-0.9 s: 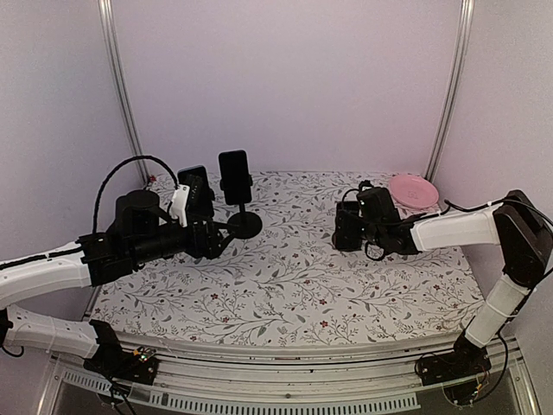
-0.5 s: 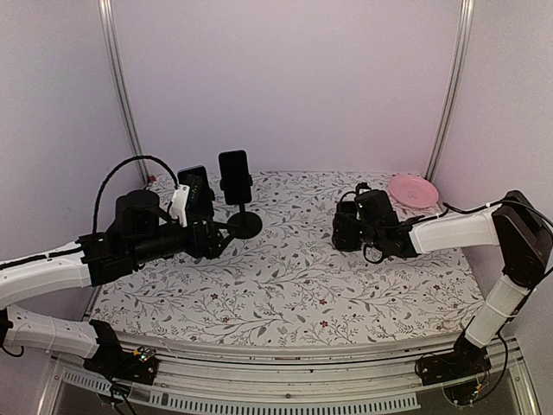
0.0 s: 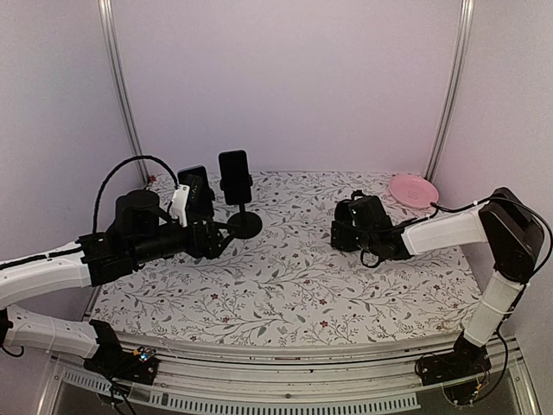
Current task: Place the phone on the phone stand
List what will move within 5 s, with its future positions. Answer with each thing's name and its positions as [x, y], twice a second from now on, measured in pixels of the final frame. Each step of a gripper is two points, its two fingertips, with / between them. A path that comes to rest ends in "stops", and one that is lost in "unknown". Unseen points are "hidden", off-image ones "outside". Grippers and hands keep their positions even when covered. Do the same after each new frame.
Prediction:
robot's left gripper: [214, 221]/[239, 230] [214, 221]/[239, 230] [214, 221]/[239, 230] [214, 220]/[239, 229] [214, 220]/[239, 228] [214, 220]/[239, 228] [212, 219]/[238, 227] [203, 215]/[229, 222] [161, 210]/[188, 204] [124, 218]/[150, 201] [118, 229]/[144, 217]
robot's right gripper: [332, 230]/[363, 230] [335, 231]/[362, 231] [337, 232]/[361, 231] [336, 234]/[362, 231] [337, 234]/[361, 231] [335, 234]/[364, 231] [335, 222]/[368, 221] [347, 215]/[380, 216] [396, 199]/[426, 207] [424, 199]/[453, 208] [426, 216]/[454, 222]

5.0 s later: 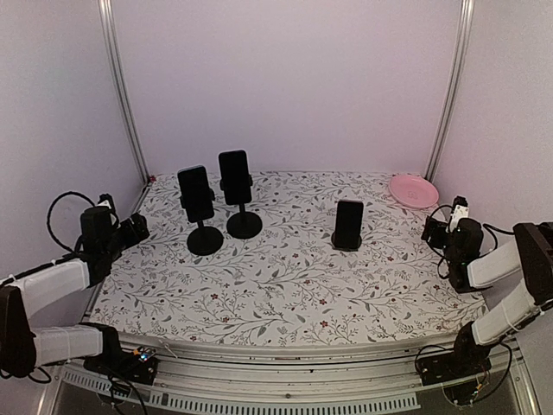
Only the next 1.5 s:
robot's left gripper: [118, 231]/[144, 219] [107, 228]/[136, 220] [115, 215]/[145, 213] [124, 208]/[153, 208]

